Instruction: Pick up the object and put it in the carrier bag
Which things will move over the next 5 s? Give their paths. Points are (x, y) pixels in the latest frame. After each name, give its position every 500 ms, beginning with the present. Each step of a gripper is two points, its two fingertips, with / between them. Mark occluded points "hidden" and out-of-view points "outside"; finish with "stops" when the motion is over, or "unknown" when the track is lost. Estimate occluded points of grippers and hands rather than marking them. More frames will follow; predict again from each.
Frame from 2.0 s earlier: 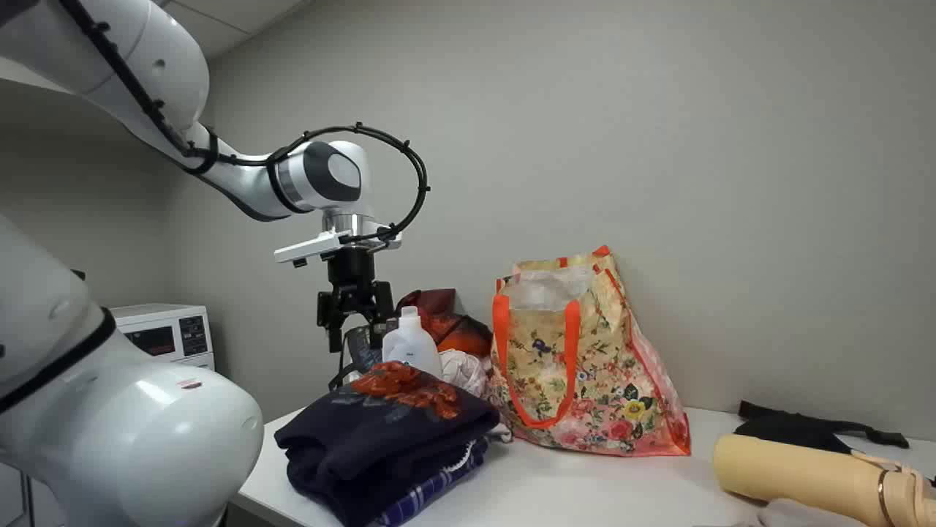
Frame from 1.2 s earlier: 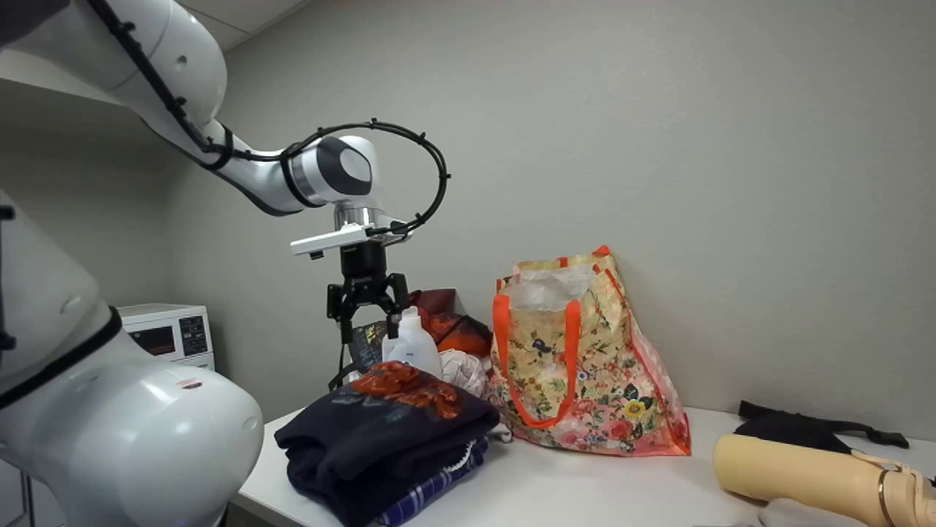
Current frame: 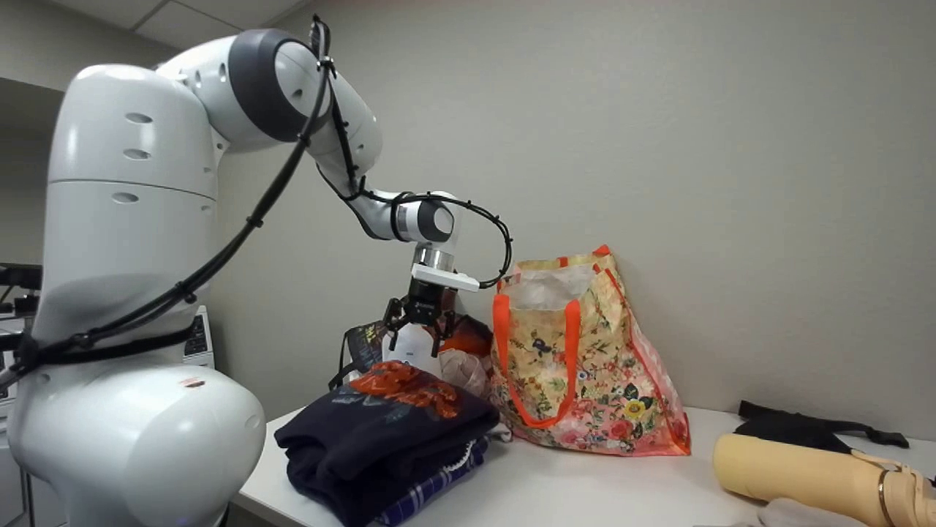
navy sweater with orange flower: (388, 417) (388, 417) (388, 417) (385, 419) (383, 421) (383, 420) (388, 405) (394, 390) (410, 348) (429, 300) (446, 252)
gripper: (432, 356)/(394, 351) (437, 365)/(403, 358) (440, 375)/(408, 368) (440, 396)/(408, 387) (432, 405)/(407, 395) (422, 402)/(413, 399) (420, 389)/(414, 386) (417, 339)/(411, 337) (416, 272)/(409, 269) (426, 212)/(419, 210) (443, 160)/(436, 159)

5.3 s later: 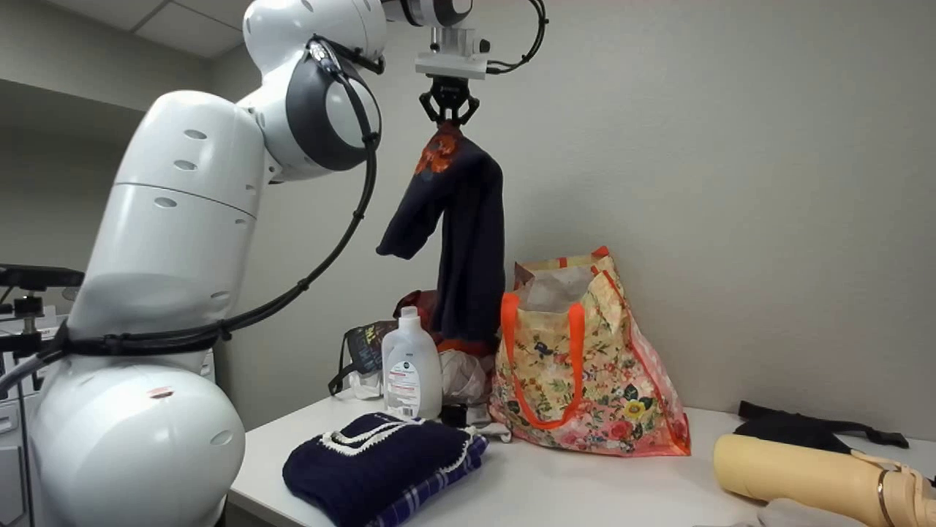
navy sweater with orange flower: (455, 227) (482, 196) (513, 161) (542, 179) (553, 193) (563, 213) (583, 204) (605, 192) (616, 187) (596, 212) (596, 228)
gripper: (452, 141)/(445, 140) (474, 103)/(468, 104) (500, 66)/(493, 68) (530, 81)/(524, 83) (543, 106)/(536, 108) (559, 129)/(552, 131) (583, 127)/(576, 130) (602, 94)/(595, 99) (611, 85)/(605, 91) (590, 119)/(584, 124) (597, 140)/(591, 144)

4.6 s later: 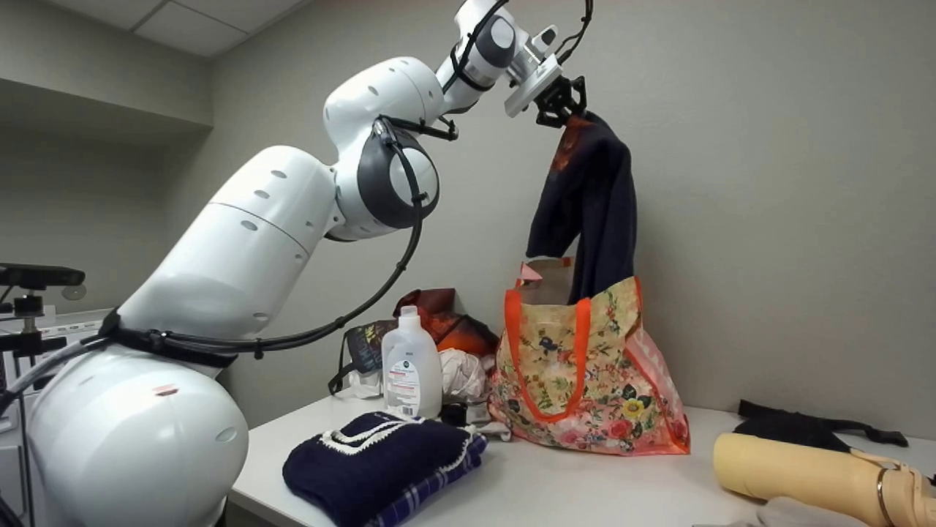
navy sweater with orange flower: (589, 220) (599, 228) (632, 203) (628, 267) (624, 330) (622, 372) stops
gripper: (588, 126)/(582, 131) (602, 138)/(597, 143) (629, 111)/(624, 118) (600, 118)/(596, 124) (582, 116)/(566, 136) (590, 109)/(567, 141) (598, 167)/(566, 191) (635, 230)/(591, 243) (650, 288)/(601, 289) (660, 342)/(610, 336) (649, 379)/(600, 366)

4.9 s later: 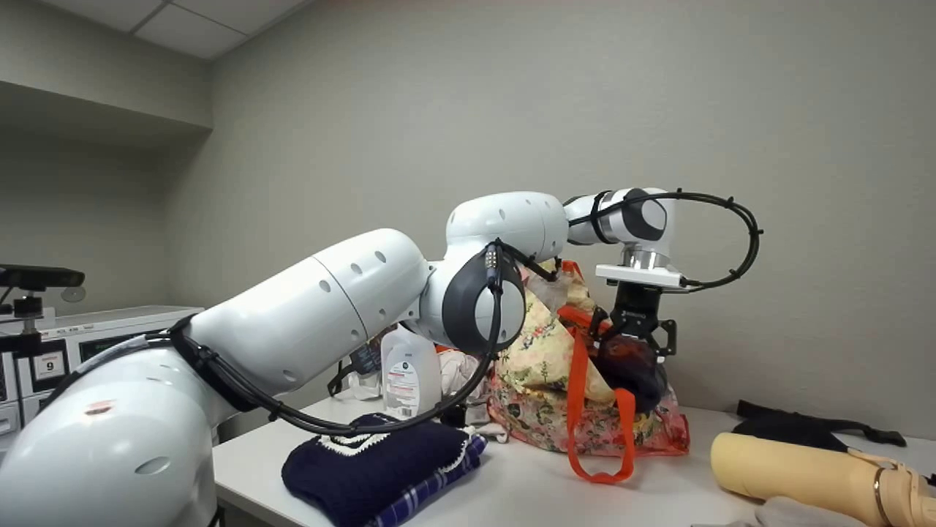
gripper: (650, 376)/(602, 364) (635, 396)/(597, 383) (617, 401)/(606, 397) (601, 390)/(598, 388) (583, 327)/(580, 326) (546, 240)/(543, 239) (548, 241)/(534, 241) (592, 308)/(554, 302) (577, 338)/(538, 325) (559, 333)/(523, 314) (564, 335)/(532, 309)

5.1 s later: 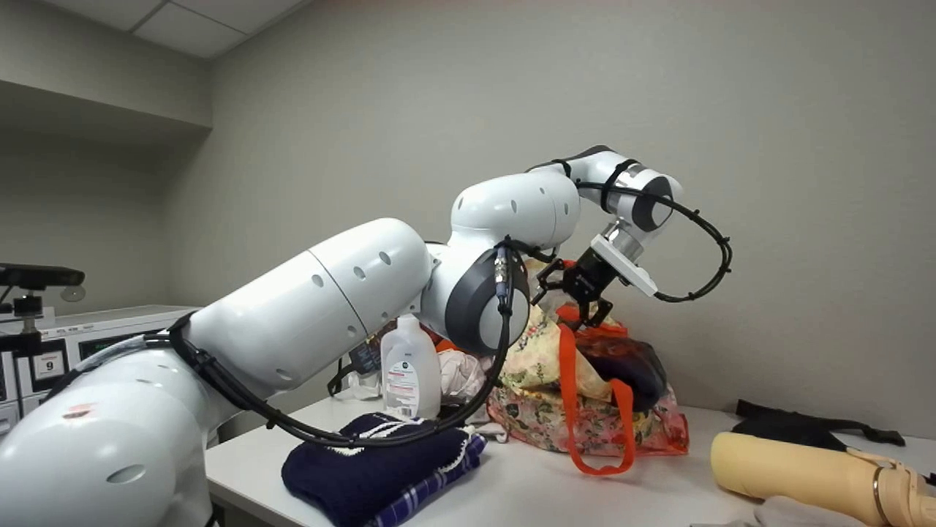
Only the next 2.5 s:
gripper: (565, 335)/(534, 307) (557, 344)/(527, 314) (544, 351)/(528, 334) (527, 330)/(526, 330) (507, 277)/(505, 276) (481, 221)/(479, 221)

